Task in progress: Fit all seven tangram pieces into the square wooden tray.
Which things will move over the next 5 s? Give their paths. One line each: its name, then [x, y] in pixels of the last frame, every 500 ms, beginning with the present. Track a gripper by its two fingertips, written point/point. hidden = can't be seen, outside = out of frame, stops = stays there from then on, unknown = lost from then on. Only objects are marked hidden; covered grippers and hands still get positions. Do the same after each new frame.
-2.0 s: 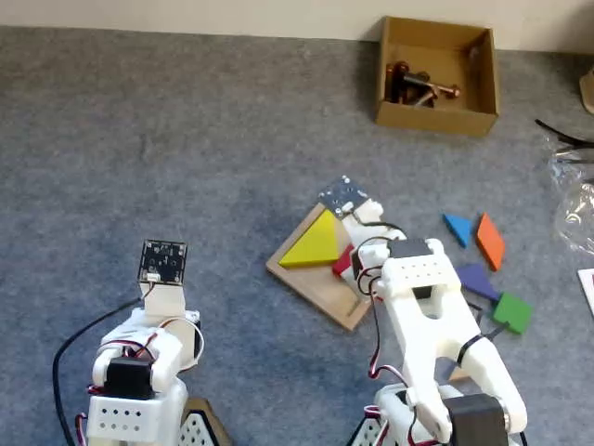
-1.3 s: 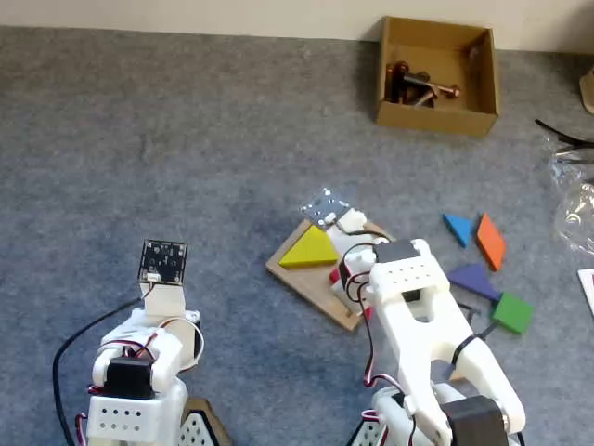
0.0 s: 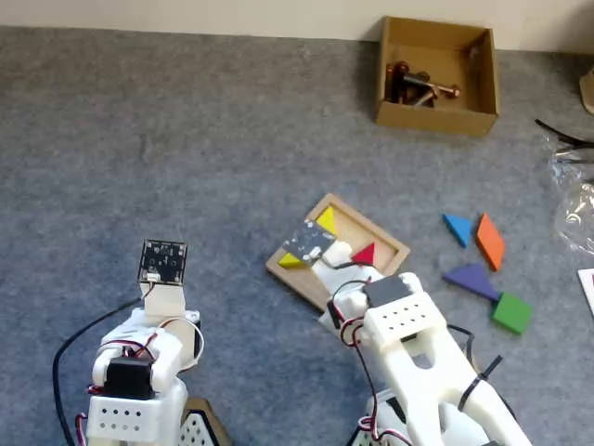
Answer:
red triangle: [357, 277] [357, 277] [357, 277] [358, 274] [359, 267] [358, 255] [357, 246] [356, 237] stops
right gripper: [355, 318]/[364, 312] [366, 311]/[375, 306] [372, 308]/[381, 303] [379, 306]/[388, 301] [386, 300]/[396, 296] [386, 283]/[396, 279] [384, 269]/[395, 265] [383, 256]/[394, 253] [425, 256]/[436, 255] [481, 255]/[492, 258] [505, 261]/[517, 265]

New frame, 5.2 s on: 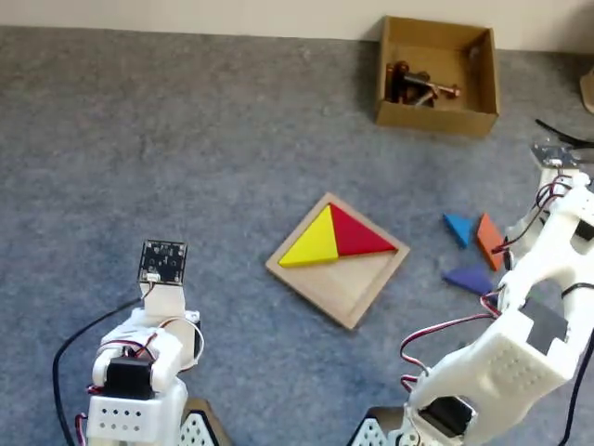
right gripper: [508, 268]/[519, 271] [507, 267]/[518, 269] [506, 265]/[518, 266] [506, 259]/[521, 259] [498, 252]/[517, 248] [485, 254]/[507, 247] [480, 257]/[503, 249] [481, 251]/[504, 245] [477, 254]/[501, 247] [474, 257]/[497, 251] [473, 252]/[496, 249]

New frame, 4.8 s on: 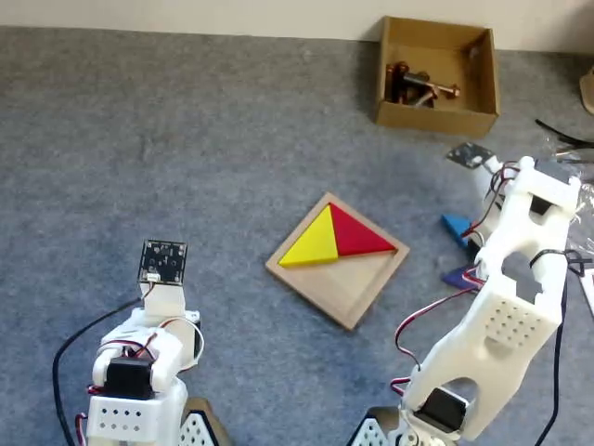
red triangle: [356, 235] [356, 235] [356, 235] [356, 235] [356, 235] [356, 235] [356, 235] [356, 235] [356, 235] [360, 233] [370, 225]
orange parallelogram: [484, 243] [484, 241] hidden hidden [390, 243] [373, 256] [363, 269] [358, 281] [360, 282] [369, 267] [381, 256]
square wooden tray: [338, 261] [338, 261] [338, 261] [338, 261] [338, 261] [338, 261] [338, 261] [338, 261] [338, 261] [342, 259] [353, 251]
yellow triangle: [315, 243] [315, 243] [315, 243] [315, 243] [315, 243] [315, 243] [315, 243] [315, 243] [315, 243] [318, 241] [329, 234]
right gripper: [473, 256]/[497, 251] [473, 245]/[496, 247] [470, 236]/[492, 240] [425, 239]/[447, 245] [380, 242]/[402, 250] [362, 254]/[385, 261] [350, 269]/[374, 276] [345, 281]/[369, 287] [347, 279]/[372, 288] [358, 262]/[381, 274] [370, 251]/[393, 265]

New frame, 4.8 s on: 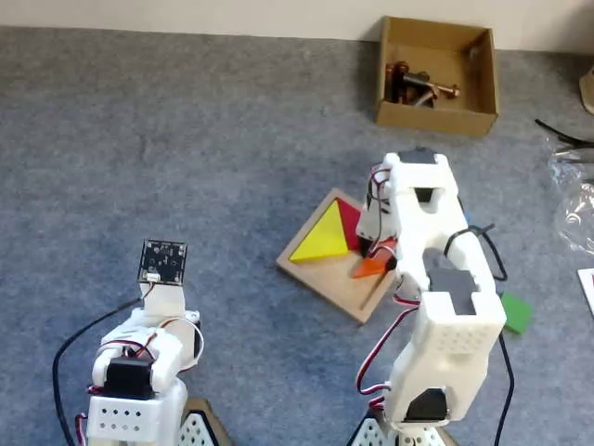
red triangle: [365, 230] [378, 219] [383, 215] stops
orange parallelogram: [376, 261] [388, 249] [391, 246] [393, 245] [394, 244] stops
square wooden tray: [348, 256] [361, 244] [367, 240] stops
yellow triangle: [324, 238] [338, 227] [344, 224] stops
right gripper: [366, 256]/[388, 269] [378, 244]/[400, 258] [382, 242]/[405, 253] [382, 241]/[416, 249] [383, 240]/[422, 246] [384, 240]/[424, 245] [381, 243]/[421, 247] [363, 250]/[403, 250] [358, 262]/[387, 263] [358, 275]/[372, 278] [369, 275]/[379, 279]

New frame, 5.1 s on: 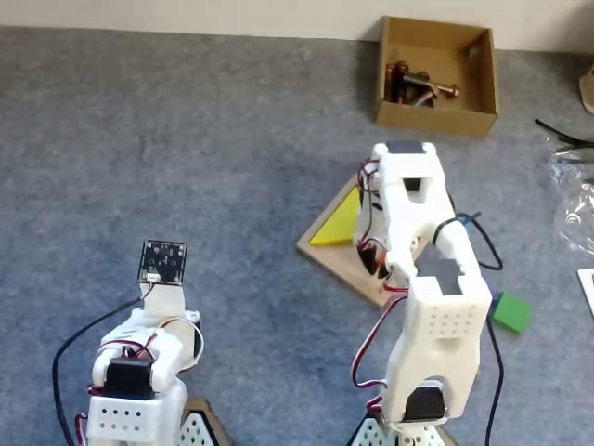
red triangle: [383, 215] [383, 215] [383, 212] [381, 209] [378, 204] [374, 198] stops
orange parallelogram: [396, 248] [397, 247] [399, 244] [400, 239] [398, 231] [397, 224] stops
square wooden tray: [368, 240] [368, 240] [368, 237] [368, 234] [366, 230] [365, 226] stops
yellow triangle: [344, 224] [344, 224] [344, 222] [343, 220] [341, 217] [339, 214] stops
right gripper: [372, 274]/[381, 278] [374, 269]/[383, 273] [384, 265]/[393, 269] [393, 253]/[403, 256] [401, 227]/[413, 229] [409, 201]/[422, 202] [433, 194]/[446, 196] [481, 218]/[493, 221] [501, 232]/[513, 235] [481, 230]/[494, 233] [458, 229]/[475, 230]

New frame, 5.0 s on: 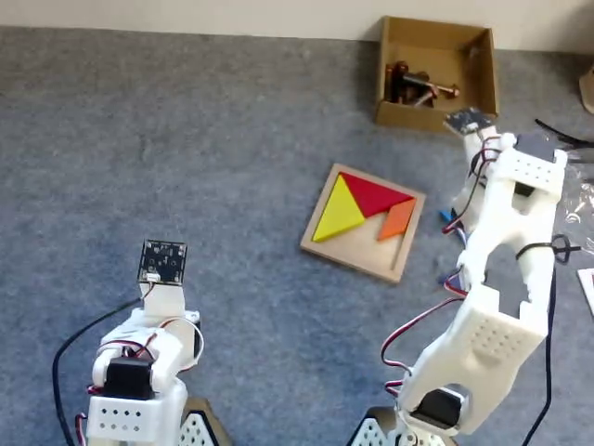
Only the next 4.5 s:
right gripper: [458, 229]/[475, 230] [459, 231]/[482, 228] [456, 244]/[478, 241] [461, 243]/[483, 239] [467, 241]/[489, 238] [472, 239]/[494, 237] [470, 224]/[491, 223] [454, 237]/[476, 234] [448, 243]/[469, 239] [449, 243]/[467, 239]

